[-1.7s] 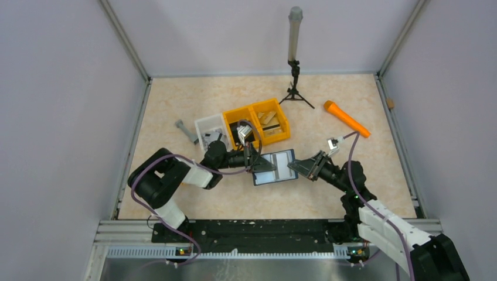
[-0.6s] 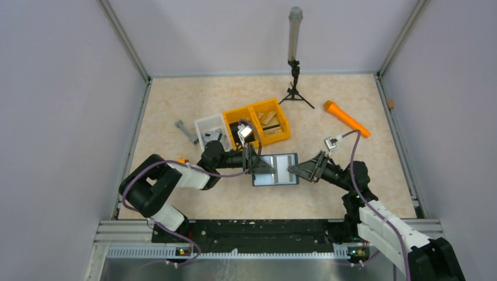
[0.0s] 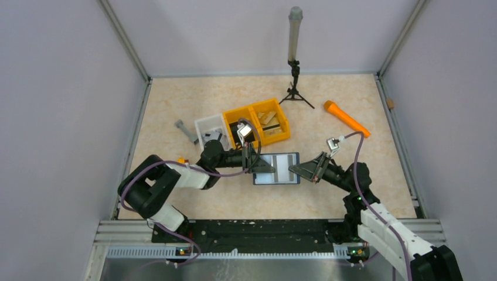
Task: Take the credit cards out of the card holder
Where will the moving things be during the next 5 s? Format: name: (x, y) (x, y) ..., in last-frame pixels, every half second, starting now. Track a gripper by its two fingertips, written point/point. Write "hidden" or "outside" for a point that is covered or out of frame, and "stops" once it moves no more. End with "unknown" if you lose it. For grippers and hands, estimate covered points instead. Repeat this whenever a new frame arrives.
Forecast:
dark blue card holder with clear sleeves: (276, 168) (276, 168) (276, 168) (276, 167) (276, 167) (276, 167) (279, 165) (285, 164) (298, 157) (293, 158) (288, 160)
silver card with dark stripe: (285, 168) (285, 168) (285, 168) (285, 167) (284, 167) (282, 167) (275, 165) (263, 161) (235, 129) hidden hidden
black card: hidden hidden hidden hidden hidden hidden hidden (294, 164) (305, 157) (300, 158) (295, 159)
robot's left gripper: (275, 169)/(275, 169) (275, 169)/(275, 169) (275, 168)/(275, 168) (275, 168)/(275, 168) (272, 168)/(272, 168) (275, 170)/(275, 169) (271, 169)/(271, 169) (261, 166)/(261, 166) (233, 135)/(233, 135) (208, 130)/(208, 130) (209, 128)/(209, 128)
robot's right gripper: (290, 167)/(290, 167) (290, 166)/(290, 166) (290, 167)/(290, 167) (290, 166)/(290, 166) (290, 166)/(290, 166) (289, 165)/(289, 165) (290, 164)/(290, 165) (299, 163)/(299, 163) (309, 156)/(310, 156) (303, 157)/(303, 157) (300, 157)/(300, 157)

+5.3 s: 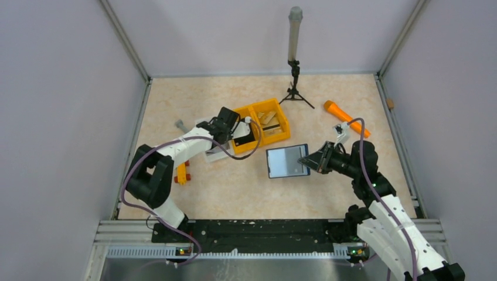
dark blue card holder with clear sleeves: (288, 161) (287, 162) (281, 159) (278, 158) (276, 159) (274, 159) (276, 159) (277, 161) (277, 161) (281, 164) (282, 164)
black card: (295, 160) (294, 161) (288, 158) (286, 157) (284, 159) (282, 158) (284, 159) (283, 161) (283, 161) (288, 163) (289, 164)
robot's left gripper: (210, 133)/(210, 134) (209, 125)/(222, 142) (236, 149)/(251, 153) (255, 156)/(262, 160) (265, 163)/(265, 163) (264, 163)/(264, 163) (265, 163)/(265, 163) (269, 166)/(269, 166) (270, 166)/(270, 166) (271, 168)/(271, 168) (273, 169)/(273, 169)
robot's right gripper: (300, 159)/(300, 159) (299, 160)/(299, 160) (293, 157)/(293, 157) (293, 156)/(293, 156) (291, 158)/(292, 159) (292, 159)/(293, 159) (291, 160)/(292, 160) (290, 162)/(290, 162) stops

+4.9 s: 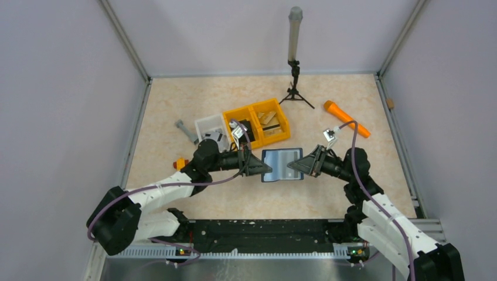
dark blue card holder with clear sleeves: (282, 165) (282, 163) (283, 164) (286, 162) (281, 163) (284, 162) (285, 162) (290, 161) stops
black card: (289, 165) (289, 163) (291, 164) (293, 164) (289, 165) (291, 166) (292, 165) (296, 164) (299, 164) (297, 163) (296, 162)
robot's left gripper: (272, 169)/(272, 169) (270, 163)/(279, 170) (274, 160)/(289, 168) (281, 164)/(285, 166) (273, 165)/(275, 166) (275, 163)/(276, 164) (271, 160)/(280, 166) (283, 160)/(294, 168) (288, 160)/(297, 168) stops
robot's right gripper: (288, 164)/(289, 164) (289, 162)/(289, 162) (291, 163)/(291, 163) (292, 163)/(293, 163) (291, 162)/(293, 163) (291, 162)/(292, 163) (293, 164)/(294, 165) (300, 159)/(301, 159) (302, 163)/(303, 163) (301, 159)/(301, 159) (297, 158)/(297, 158)

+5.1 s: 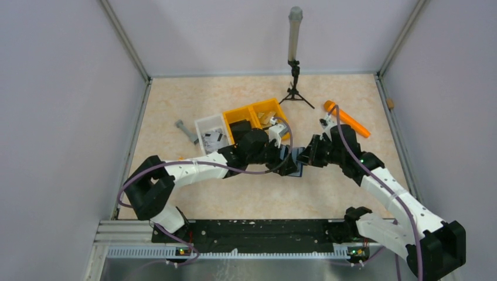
dark blue card holder with clear sleeves: (291, 161) (284, 159) (272, 159) (272, 155) (274, 155) (276, 157) (275, 156) (275, 156) stops
black card: (295, 162) (292, 160) (279, 160) (279, 156) (282, 156) (283, 157) (283, 157) stops
robot's left gripper: (287, 162)/(298, 169) (278, 161)/(281, 162) (265, 161)/(265, 161) (265, 158)/(265, 158) (267, 158)/(267, 158) (260, 158)/(266, 159) (242, 155)/(253, 156) (267, 158)/(273, 159) (276, 155)/(280, 155) (275, 152)/(275, 152) (272, 153)/(272, 153)
robot's right gripper: (296, 158)/(297, 159) (296, 157)/(297, 157) (286, 162)/(290, 163) (285, 158)/(288, 159) (287, 157)/(287, 157) (289, 158)/(289, 158) (290, 161)/(291, 161) (289, 160)/(290, 160) (287, 157)/(287, 157) stops

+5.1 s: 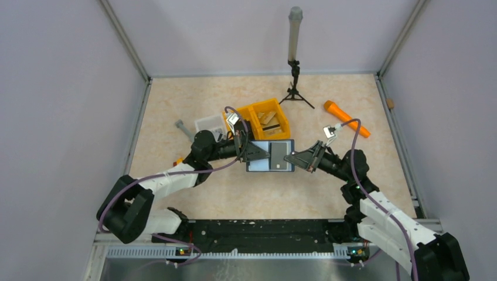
dark blue card holder with clear sleeves: (270, 155) (270, 156) (269, 155) (270, 156) (272, 156) (277, 155) (284, 156) (291, 153) (297, 151) (300, 151) (302, 153)
black card: (279, 156) (278, 156) (277, 156) (278, 156) (276, 156) (265, 153) (253, 147) (246, 136) (241, 129) hidden hidden
beige card: hidden hidden hidden hidden hidden (287, 155) (292, 156) (298, 153) (303, 151) (306, 151) (309, 153)
robot's left gripper: (270, 155)/(270, 155) (270, 156)/(270, 156) (273, 157)/(273, 157) (272, 157)/(272, 157) (272, 157)/(272, 157) (262, 155)/(262, 155) (248, 147)/(248, 147) (229, 126)/(229, 126) (236, 116)/(236, 116) (241, 119)/(241, 119) (240, 122)/(242, 126)
robot's right gripper: (285, 157)/(285, 157) (284, 157)/(284, 157) (284, 156)/(284, 156) (286, 157)/(286, 157) (288, 155)/(288, 155) (292, 154)/(292, 154) (298, 154)/(299, 154) (307, 150)/(307, 150) (308, 150)/(308, 150) (312, 151)/(313, 151) (313, 152)/(314, 152)

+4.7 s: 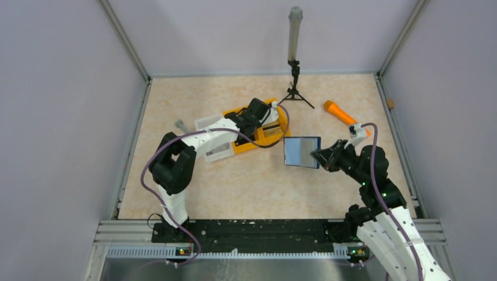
dark blue card holder with clear sleeves: (302, 152) (303, 153) (291, 152) (280, 153) stops
beige card: (308, 152) (309, 153) (298, 152) (289, 153) (286, 154) stops
robot's left gripper: (240, 122)/(240, 122) (240, 121)/(247, 134) (241, 125)/(260, 135) (254, 151)/(262, 152) (269, 155)/(270, 155) (271, 153)/(271, 153) (272, 154)/(272, 154) (276, 154)/(282, 157) (281, 154)/(283, 155) (279, 155)/(279, 155) (276, 154)/(279, 155)
robot's right gripper: (313, 152)/(313, 152) (313, 152)/(314, 152) (305, 151)/(305, 151) (295, 153)/(295, 153) stops

